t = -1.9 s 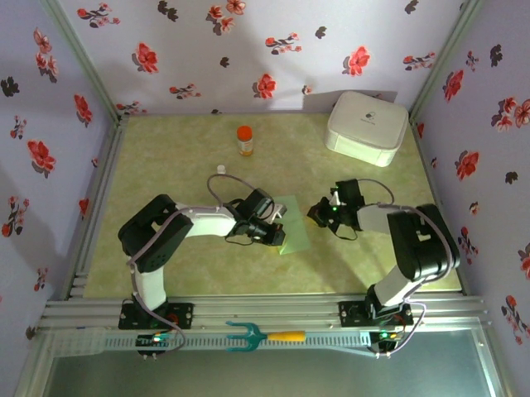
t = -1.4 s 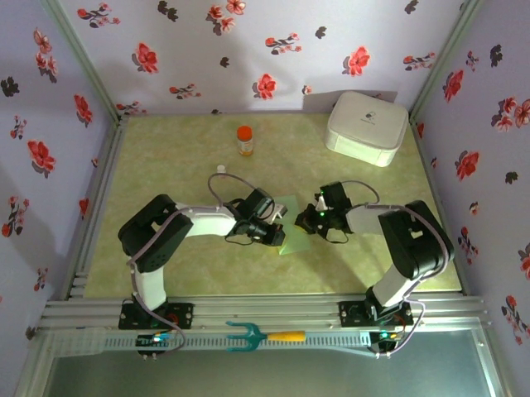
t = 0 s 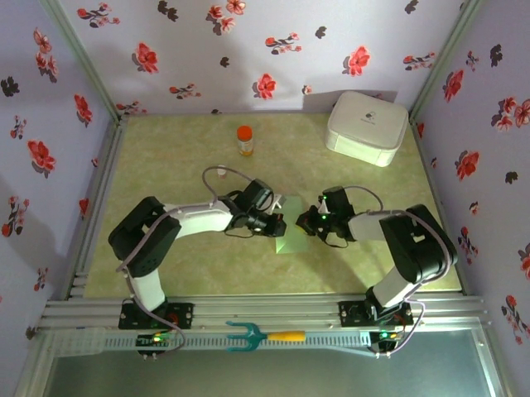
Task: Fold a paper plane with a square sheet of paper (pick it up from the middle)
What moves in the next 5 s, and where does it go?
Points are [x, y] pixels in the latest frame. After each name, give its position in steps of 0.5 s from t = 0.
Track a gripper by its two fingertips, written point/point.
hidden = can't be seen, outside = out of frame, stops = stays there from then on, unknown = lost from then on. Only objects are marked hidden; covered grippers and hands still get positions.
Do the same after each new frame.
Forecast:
robot's left gripper: [285, 233]/[285, 233] [297, 235]/[297, 235] [292, 240]/[293, 240] [293, 240]/[293, 240] [291, 240]/[291, 240] [284, 245]/[284, 245] [277, 251]/[277, 251] [279, 234]/[280, 234] [283, 237]/[283, 237] stops
robot's right gripper: [297, 225]/[297, 225] [298, 225]/[298, 225] [298, 224]/[298, 225] [296, 222]/[296, 222] [295, 228]/[295, 229] [295, 228]/[295, 229] [295, 228]/[295, 228] [295, 227]/[295, 228] [294, 225]/[294, 225] [293, 228]/[293, 228] [308, 214]/[309, 214]

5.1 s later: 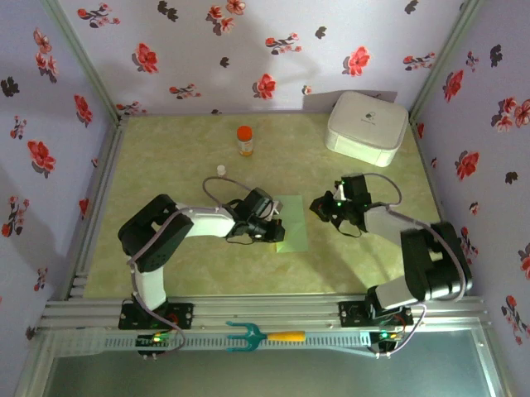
light green folded paper: [291, 223] [291, 223] [291, 223] [290, 222] [290, 221] [290, 220] [291, 221] [292, 221] [297, 219] [300, 217] [301, 215]
robot's left gripper: [284, 238]/[284, 238] [284, 222]/[285, 222] [281, 229]/[281, 229] [281, 228]/[281, 229] [281, 228]/[281, 228] [282, 229]/[282, 229] [282, 229]/[282, 229] [281, 229]/[282, 229] [274, 224]/[279, 225] [248, 199]/[258, 200] [203, 196]/[233, 195]
robot's right gripper: [310, 209]/[310, 209] [304, 231]/[309, 235] [299, 237]/[307, 242] [296, 237]/[305, 244] [292, 230]/[302, 238] [292, 218]/[301, 226] [294, 214]/[302, 221] [297, 215]/[300, 218] [299, 215]/[299, 215] [310, 205]/[310, 205] [332, 199]/[332, 199]

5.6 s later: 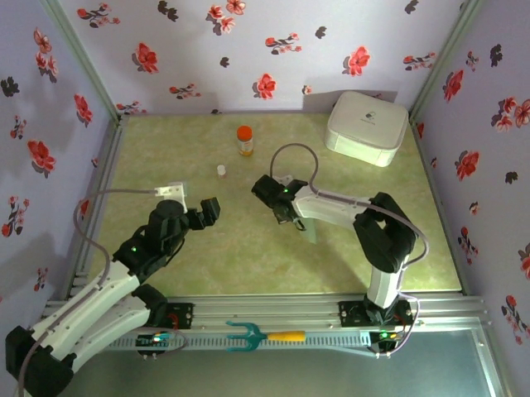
light green folded paper: [302, 213] [291, 220] [290, 220] [290, 220] [289, 218] [289, 217] [289, 217] [288, 217] [284, 217] stops
robot's left gripper: [183, 201]/[213, 198] [205, 203]/[230, 202] [252, 213]/[264, 213] [267, 219]/[279, 218] [271, 222]/[280, 220] [272, 224]/[278, 222] [275, 223]/[280, 221] [278, 221]/[279, 221] [272, 219]/[272, 219] stops
robot's right gripper: [296, 208]/[296, 208] [279, 207]/[291, 207] [304, 221]/[305, 221] [300, 224]/[301, 224] [299, 223]/[299, 223] [299, 223]/[299, 223] [299, 223]/[299, 223] [299, 222]/[300, 223] [299, 213]/[305, 218] [275, 242]/[288, 232] [271, 248]/[282, 233]

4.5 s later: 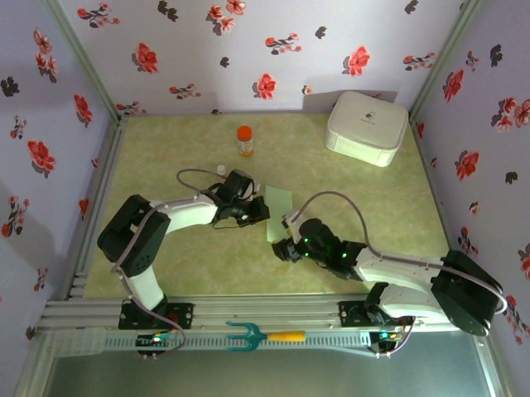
light green folded paper: [279, 216] [280, 216] [280, 216] [280, 215] [280, 215] [280, 216] [278, 222] [276, 230] stops
robot's left gripper: [269, 217]/[269, 217] [269, 218]/[269, 217] [269, 218]/[269, 218] [269, 218]/[270, 218] [269, 218]/[270, 218] [256, 213]/[264, 210] [252, 208]/[258, 206] [268, 205]/[268, 205] [276, 217]/[277, 217] stops
robot's right gripper: [275, 242]/[288, 232] [271, 248]/[282, 233] [271, 240]/[280, 229] [277, 236]/[281, 231] [278, 235]/[279, 234] [277, 236]/[277, 235] [272, 240]/[272, 240] [270, 248]/[270, 247] [270, 250]/[270, 249] [274, 247]/[274, 246] [281, 242]/[281, 242]

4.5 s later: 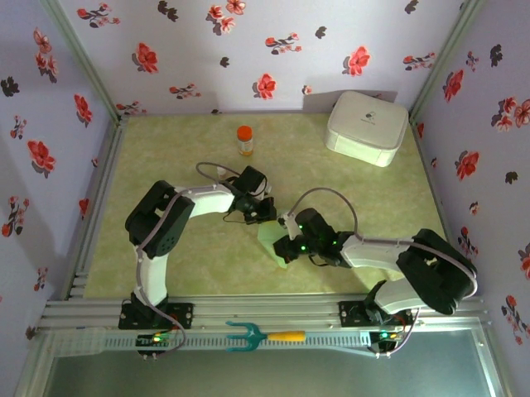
light green folded paper: [274, 234] [275, 234] [275, 233] [275, 232] [275, 232] [275, 233] [274, 232] [273, 230] [271, 227] stops
robot's left gripper: [275, 220]/[275, 220] [275, 220]/[275, 220] [275, 220]/[275, 220] [275, 220]/[275, 220] [275, 220]/[275, 220] [275, 220]/[275, 220] [275, 220]/[275, 219] [266, 213]/[271, 212] [259, 215]/[260, 215] [268, 223]/[268, 223] [268, 229]/[268, 229]
robot's right gripper: [274, 247]/[274, 246] [281, 242]/[281, 242] [284, 242]/[284, 242] [284, 243]/[284, 243] [284, 243]/[284, 243] [284, 243]/[285, 243] [284, 243]/[284, 243] [282, 241]/[282, 241] [278, 237]/[278, 237] stops

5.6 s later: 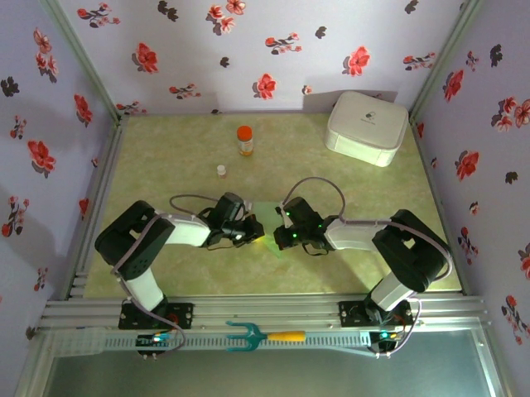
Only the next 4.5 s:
robot's right gripper: [277, 237]/[278, 237] [275, 233]/[286, 231] [268, 241]/[269, 241] [263, 244]/[264, 244] [267, 248]/[267, 248] [271, 253]/[272, 253] [277, 258]/[277, 258] [275, 245]/[275, 245] [267, 239]/[267, 239] [271, 240]/[272, 240]

